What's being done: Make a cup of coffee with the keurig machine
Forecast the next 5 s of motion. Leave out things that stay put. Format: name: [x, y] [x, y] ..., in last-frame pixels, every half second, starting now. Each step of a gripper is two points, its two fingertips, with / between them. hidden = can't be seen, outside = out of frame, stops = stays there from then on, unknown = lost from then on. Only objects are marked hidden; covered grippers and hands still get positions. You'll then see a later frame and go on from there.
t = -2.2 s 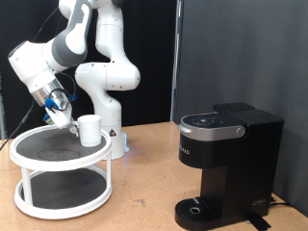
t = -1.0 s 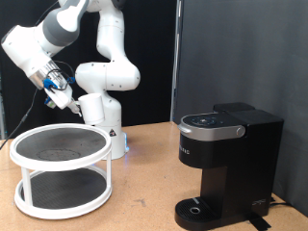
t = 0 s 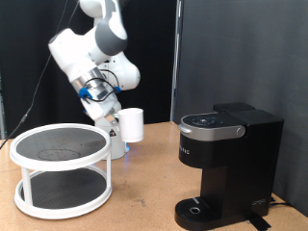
white mug: [130, 125] [135, 129] [141, 142] [146, 159] [152, 173] [162, 182] [174, 187] [182, 189] [186, 189] [190, 188] [193, 193]
gripper: [116, 124]/[116, 124] [120, 126]/[120, 126] [126, 139]/[126, 139] [131, 155]/[131, 155] [136, 169]/[135, 169] [147, 178]/[147, 178] [160, 182]/[160, 182] [167, 185]/[167, 185] [171, 185]/[171, 185] [176, 184]/[176, 184] [176, 184]/[176, 184]

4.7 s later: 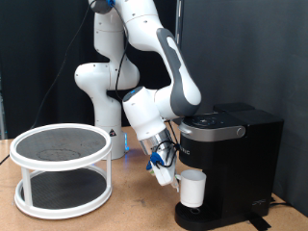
white mug: [192, 188] [194, 195] [196, 200] stops
gripper: [176, 184]/[176, 184] [176, 184]/[176, 184] [176, 181]/[176, 187] [163, 173]/[166, 184] [157, 166]/[160, 177] [169, 146]/[174, 155] [173, 128]/[179, 134] [175, 115]/[183, 121] [179, 92]/[187, 96] [177, 80]/[185, 83] [176, 83]/[188, 80]

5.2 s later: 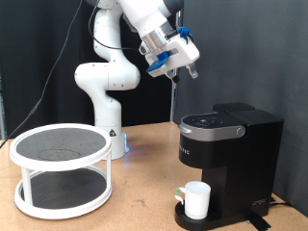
gripper: [178, 81]/[192, 78] [171, 85]/[188, 82] [178, 78]/[196, 74] [183, 85]/[202, 86] [184, 89]/[204, 92] [185, 98]/[205, 102] [192, 106]/[205, 109] [201, 117]/[202, 117] [203, 120]/[203, 120] stops

